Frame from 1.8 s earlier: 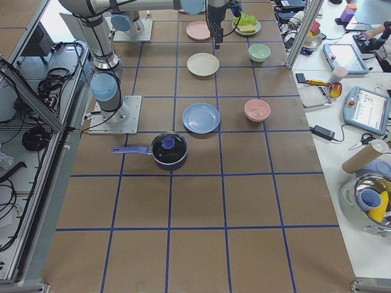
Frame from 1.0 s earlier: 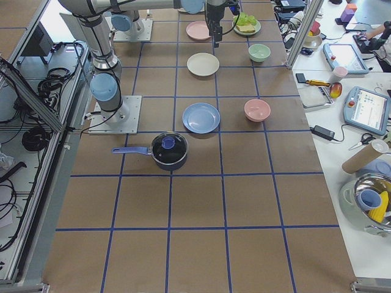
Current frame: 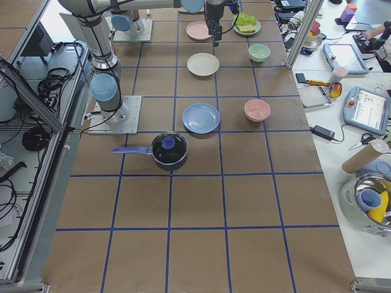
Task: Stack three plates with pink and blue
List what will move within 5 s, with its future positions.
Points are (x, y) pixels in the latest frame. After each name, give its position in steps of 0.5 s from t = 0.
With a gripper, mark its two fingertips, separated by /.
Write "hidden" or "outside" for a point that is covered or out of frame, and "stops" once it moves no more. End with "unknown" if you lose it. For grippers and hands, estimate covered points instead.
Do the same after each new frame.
robot's left gripper: outside outside outside outside outside outside (204, 2)/(204, 9) (202, 11)/(202, 20) (203, 23)/(203, 31) (202, 31)/(203, 37) (202, 35)/(203, 40)
robot's right gripper: (211, 36)/(215, 46) (211, 36)/(215, 46) (211, 36)/(216, 47) (211, 37)/(216, 48) (215, 45)/(218, 57) (211, 68)/(211, 81) (208, 92)/(209, 107) (207, 109)/(210, 123) (207, 118)/(210, 132) (206, 124)/(210, 136) (204, 127)/(206, 133)

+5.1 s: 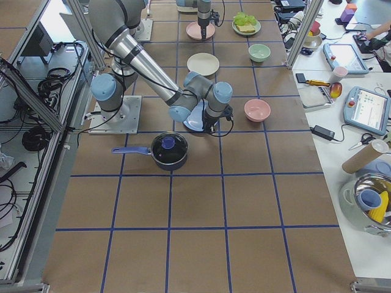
pink plate: (200, 30) (201, 30) (203, 29) (205, 27) (208, 25) (207, 33) (206, 41) (204, 48) (203, 55) (202, 58) (202, 58)
blue plate: (200, 117) (200, 116) (201, 116) (201, 116) (202, 115) (206, 111) (210, 107) stops
robot's left gripper: (202, 35)/(203, 40) (202, 37)/(202, 40) (201, 38)/(201, 39) (202, 37)/(202, 37) (207, 35)/(207, 35) (209, 40)/(209, 40) (207, 54)/(207, 54) (206, 66)/(206, 67) (204, 69)/(204, 70) stops
robot's right gripper: (204, 128)/(205, 132) (202, 130)/(203, 132) (202, 129)/(203, 133) (202, 129)/(203, 134) (203, 130)/(203, 131) (208, 125)/(208, 126) (212, 121)/(213, 122) stops

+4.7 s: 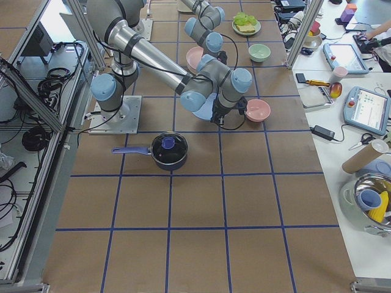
blue plate: (210, 106) (210, 106) (210, 106) (210, 106) (211, 105) (211, 103) (214, 94) (218, 81) (217, 71) (212, 65) (208, 62)
robot's left gripper: (204, 70)/(204, 71) (204, 72)/(204, 72) (204, 72)/(204, 72) (205, 72)/(205, 74) (206, 61)/(207, 72) (213, 41)/(215, 54) (214, 22)/(215, 35) (207, 8)/(207, 20) outside/(206, 7) outside outside
robot's right gripper: (212, 120)/(212, 121) (212, 120)/(212, 121) (212, 120)/(212, 121) (212, 120)/(212, 121) (212, 120)/(212, 121) (213, 118)/(213, 119) (213, 110)/(213, 111) (217, 96)/(217, 96) (217, 80)/(217, 80) (209, 73)/(209, 73) (204, 69)/(204, 69)

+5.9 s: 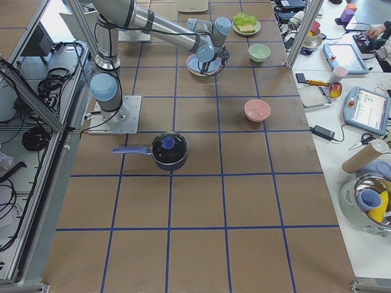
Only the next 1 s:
robot's right gripper: (206, 67)/(204, 74) (218, 60)/(220, 72) (214, 44)/(217, 58)

